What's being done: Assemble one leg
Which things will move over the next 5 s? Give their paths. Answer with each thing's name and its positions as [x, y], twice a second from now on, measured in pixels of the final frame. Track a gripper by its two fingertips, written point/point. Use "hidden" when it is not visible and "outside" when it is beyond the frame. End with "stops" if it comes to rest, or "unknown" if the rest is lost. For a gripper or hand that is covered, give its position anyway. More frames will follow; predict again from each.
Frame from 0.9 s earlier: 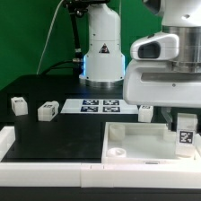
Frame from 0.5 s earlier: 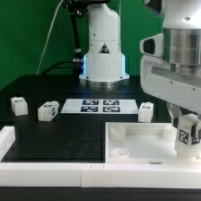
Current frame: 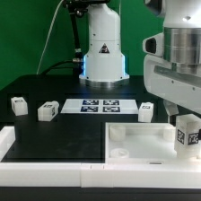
robot gripper: [173, 126]/[199, 140] [168, 130]/[199, 137] [169, 130]/[198, 137] [170, 131]/[196, 138] [171, 131]/[193, 138] [169, 131]/[196, 137] [168, 132]/[199, 135] [168, 132]/[199, 133] [175, 136]/[199, 129] [180, 136]/[199, 132] [175, 133]/[198, 136]

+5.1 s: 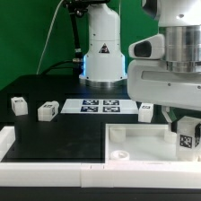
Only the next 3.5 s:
white table leg with tags: [189, 139] [189, 138] [188, 138] [188, 138] [187, 138] [182, 139] [181, 139] [179, 139]
white square tabletop: [155, 145] [155, 145] [155, 145] [155, 145] [153, 145] [149, 144] [148, 144] [147, 143]
robot gripper: [174, 132]/[198, 137] [171, 129]/[199, 140] [169, 132]/[199, 138] [171, 137]/[199, 132] [173, 139]/[199, 130] [176, 139]/[198, 134] [169, 136]/[195, 137] [163, 132]/[191, 141]

